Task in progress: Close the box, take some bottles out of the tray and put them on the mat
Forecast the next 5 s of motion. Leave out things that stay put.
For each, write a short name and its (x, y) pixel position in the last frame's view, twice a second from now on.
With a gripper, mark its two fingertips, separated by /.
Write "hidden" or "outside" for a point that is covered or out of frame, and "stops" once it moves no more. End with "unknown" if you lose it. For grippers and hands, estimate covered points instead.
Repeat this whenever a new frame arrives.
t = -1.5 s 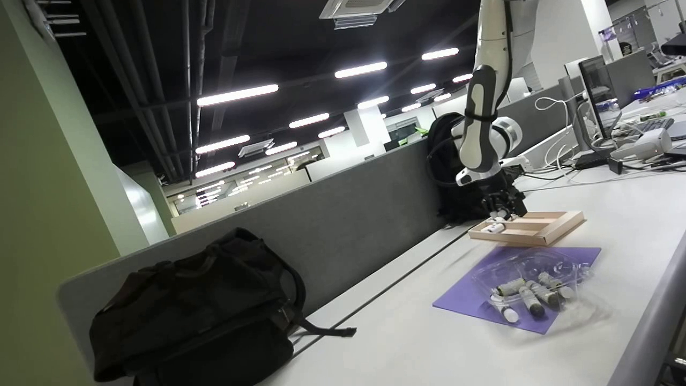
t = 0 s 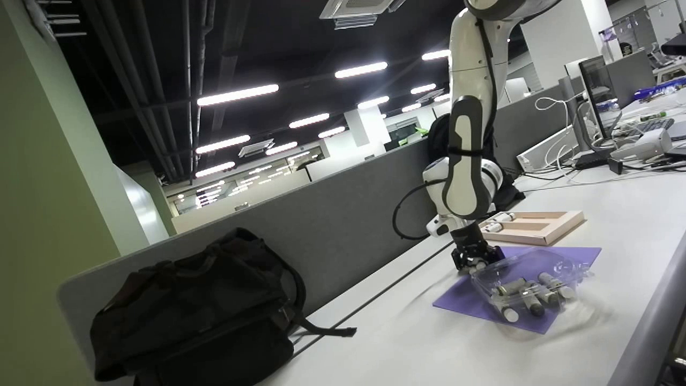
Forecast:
gripper: (484, 279)/(488, 279) (479, 266)/(499, 265) (473, 233)/(501, 232) (472, 214)/(495, 219) (473, 218)/(496, 223) (473, 225)/(496, 231) (472, 218)/(494, 224) (482, 222)/(503, 228) (484, 227)/(505, 233) stops

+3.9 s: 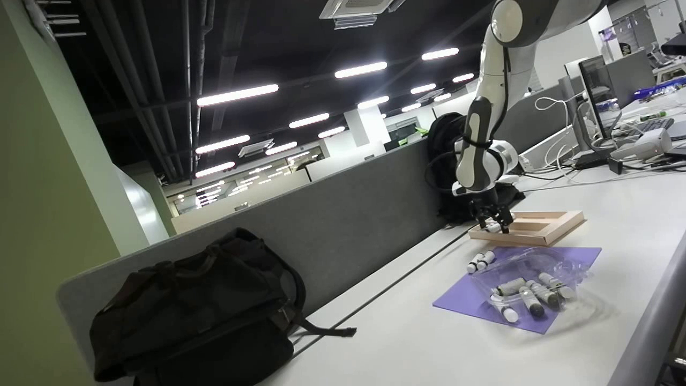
small white bottle: (496, 227) (496, 227) (496, 227) (496, 227) (500, 227) (503, 227) (500, 224) (487, 218) (498, 237) (509, 255) (516, 266)
gripper: (484, 228)/(505, 234) (484, 227)/(505, 233) (485, 228)/(506, 232) (490, 231)/(511, 234) (493, 235)/(513, 237) (497, 235)/(506, 237) (492, 230)/(499, 231) (480, 222)/(488, 222) (496, 249)/(505, 247) (502, 265)/(518, 261) (486, 255)/(518, 248)

